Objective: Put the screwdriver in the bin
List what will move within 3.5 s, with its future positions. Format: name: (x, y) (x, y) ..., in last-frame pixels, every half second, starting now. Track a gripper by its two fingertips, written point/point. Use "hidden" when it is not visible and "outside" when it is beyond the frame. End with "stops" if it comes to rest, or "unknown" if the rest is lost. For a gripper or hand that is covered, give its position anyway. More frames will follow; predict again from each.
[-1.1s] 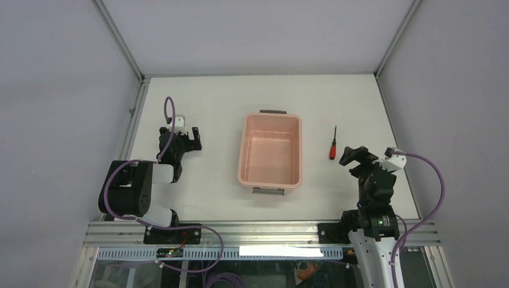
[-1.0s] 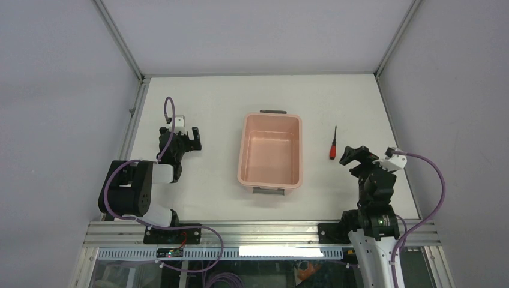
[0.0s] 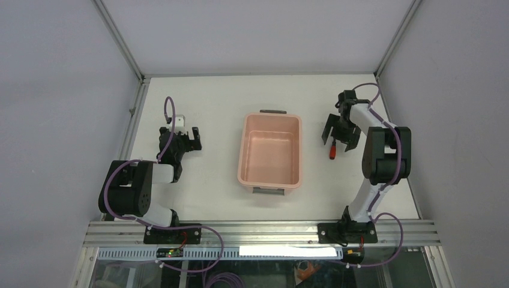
red-handled screwdriver: (333, 144) (340, 134) (351, 118) (278, 124) (270, 156) (269, 164) stops
robot's right gripper: (327, 143)/(345, 150) (336, 149)/(336, 149) (350, 123)/(352, 123) (273, 127)/(276, 127) (267, 164)/(269, 164) (268, 166)/(273, 166) (258, 150)/(281, 149) (299, 129)/(325, 130)

